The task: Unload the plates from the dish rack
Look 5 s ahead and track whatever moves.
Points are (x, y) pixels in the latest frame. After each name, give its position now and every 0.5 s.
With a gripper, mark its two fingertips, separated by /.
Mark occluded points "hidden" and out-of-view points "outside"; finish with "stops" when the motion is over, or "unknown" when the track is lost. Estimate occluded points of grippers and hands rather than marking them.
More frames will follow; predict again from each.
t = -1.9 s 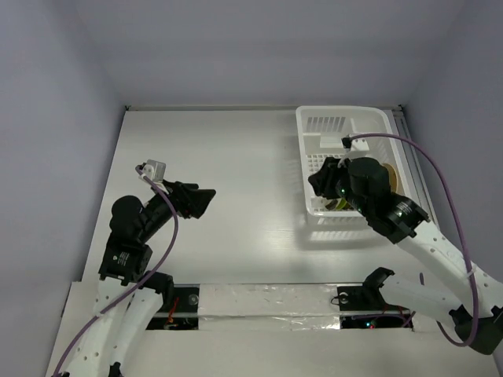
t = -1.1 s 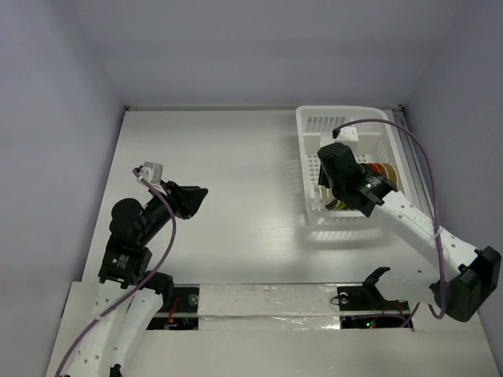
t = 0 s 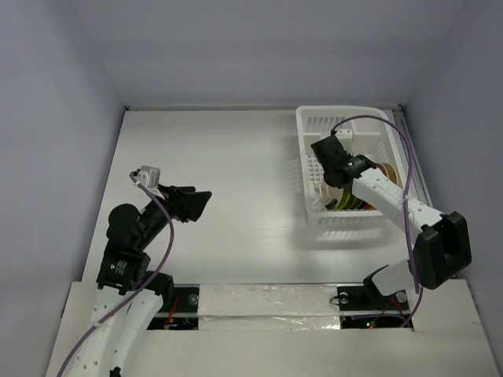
cream plate with black patch: (334, 187) (335, 186) (335, 181) (324, 166) (270, 162) (239, 187) (226, 196) (230, 197) (235, 199) stops
right gripper: (329, 181)/(338, 183) (330, 181)/(337, 182) (330, 177)/(336, 178) (324, 169)/(329, 171) (281, 170)/(285, 173) (250, 187)/(254, 191) (239, 195)/(242, 199) (244, 200)/(248, 205) (276, 178)/(281, 184) (329, 180)/(336, 184) (340, 183)/(348, 185)

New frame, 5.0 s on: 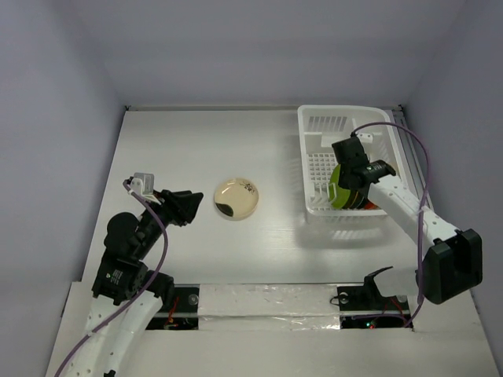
green plate: (342, 186) (343, 185) (340, 172) (306, 161) (257, 165) (234, 189) (236, 196) stops
right gripper: (340, 183)/(348, 185) (341, 181)/(347, 182) (338, 171)/(343, 173) (313, 164)/(317, 167) (272, 169)/(276, 172) (249, 187)/(253, 190) (248, 195)/(257, 199) (292, 180)/(300, 185) (323, 177)/(331, 181) (343, 178)/(351, 180) (344, 177)/(350, 179)

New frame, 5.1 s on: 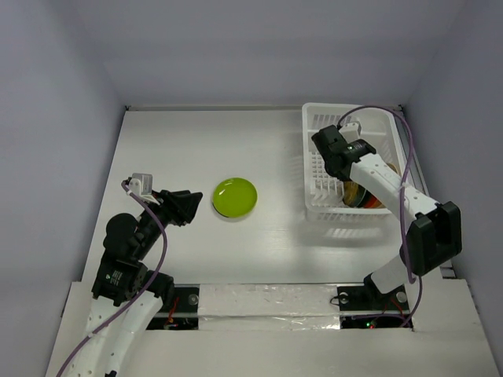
yellow patterned plate: (351, 182) (344, 164) (264, 158) (228, 184) (233, 194) stops
blue patterned plate: (358, 185) (358, 185) (358, 185) (358, 185) (358, 185) (358, 185) (358, 185) (358, 185) (357, 185) (356, 184) (352, 173)
right gripper: (344, 177)/(350, 178) (342, 168)/(347, 170) (284, 164)/(287, 168) (245, 181)/(249, 185) (250, 192)/(254, 196) (261, 188)/(266, 194) (358, 180)/(366, 183) (355, 181)/(364, 183) (353, 179)/(362, 181) (348, 180)/(354, 182) (346, 172)/(352, 174)

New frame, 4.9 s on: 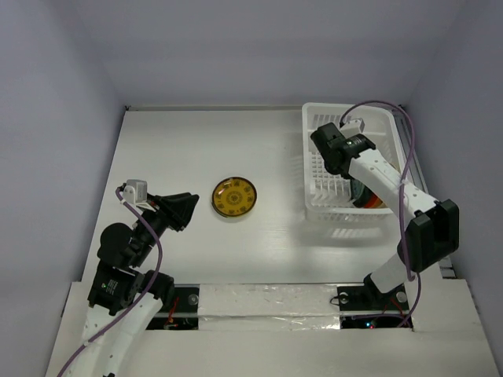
blue patterned plate: (356, 177) (336, 157) (247, 171) (231, 189) (234, 196) stops
black plate: (364, 185) (364, 185) (364, 185) (364, 185) (364, 185) (364, 185) (364, 185) (364, 185) (363, 183) (363, 181) (347, 153)
right gripper: (347, 174)/(354, 176) (342, 165)/(347, 168) (262, 173)/(266, 177) (248, 191)/(252, 194) (247, 199)/(257, 203) (314, 176)/(322, 182) (355, 176)/(364, 180) (360, 176)/(368, 179) (357, 177)/(364, 179) (354, 176)/(360, 178) (353, 161)/(357, 164)

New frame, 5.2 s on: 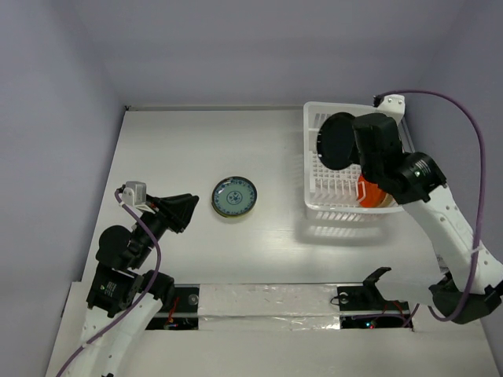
black plate: (339, 141) (237, 178) (227, 188) (234, 194) stops
orange plate: (372, 185) (372, 185) (372, 185) (372, 185) (372, 185) (372, 185) (372, 185) (372, 183) (349, 173) (290, 152) (255, 171)
right gripper: (352, 154)/(356, 158) (257, 173)/(260, 177) (248, 179)/(252, 183) (258, 178)/(264, 184) (335, 172)/(343, 177) (363, 180)/(373, 184) (363, 178)/(373, 181) (363, 177)/(371, 180) (348, 170)/(353, 173) (306, 154)/(310, 159) (270, 169)/(276, 174)

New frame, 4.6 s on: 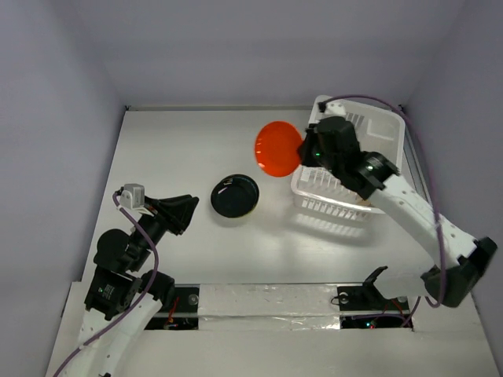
orange plate: (279, 148) (250, 177) (237, 192) (235, 196) stops
cream plate with small flowers: (371, 185) (371, 185) (371, 185) (371, 185) (371, 185) (371, 185) (366, 180) (340, 158) (267, 165) (237, 189) (233, 194)
right gripper: (298, 151)/(302, 156) (264, 174)/(270, 178) (287, 175)/(295, 180) (342, 168)/(351, 173) (367, 179)/(377, 184) (365, 180)/(373, 184) (361, 179)/(367, 181) (345, 165)/(350, 168) (283, 170)/(287, 174) (253, 186)/(257, 189) (271, 183)/(281, 187)

